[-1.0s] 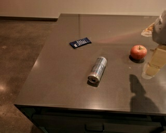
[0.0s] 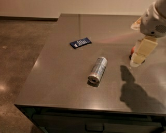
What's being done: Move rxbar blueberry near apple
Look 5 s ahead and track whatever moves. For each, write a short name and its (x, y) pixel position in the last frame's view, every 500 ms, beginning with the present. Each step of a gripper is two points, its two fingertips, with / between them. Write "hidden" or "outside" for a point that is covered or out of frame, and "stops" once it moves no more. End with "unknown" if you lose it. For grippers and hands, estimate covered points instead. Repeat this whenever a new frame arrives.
robot gripper: (134, 65)/(132, 28) (120, 54)/(119, 23) (110, 46)/(109, 21) (103, 44)/(104, 21) (97, 45)/(98, 22) (91, 46)/(93, 24) (86, 49)/(89, 27) (82, 49)/(87, 29) (79, 50)/(85, 31) (78, 50)/(84, 32) (78, 50)/(83, 33)

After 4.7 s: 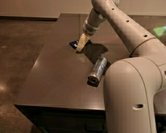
dark blue RXBAR snack bar: (81, 43) (81, 43) (80, 44) (81, 42) (84, 42) (89, 42) (94, 41) (100, 40) (106, 41) (112, 41) (116, 41)
robot gripper: (78, 50)/(84, 32) (78, 50)/(83, 33) (78, 49)/(81, 36) (79, 46)/(81, 38) (83, 43)/(85, 39) (90, 40)/(91, 38) (95, 38)/(96, 36) (101, 38)/(102, 36) (107, 38)/(108, 36) (113, 39)/(114, 37) (117, 38)/(118, 37)

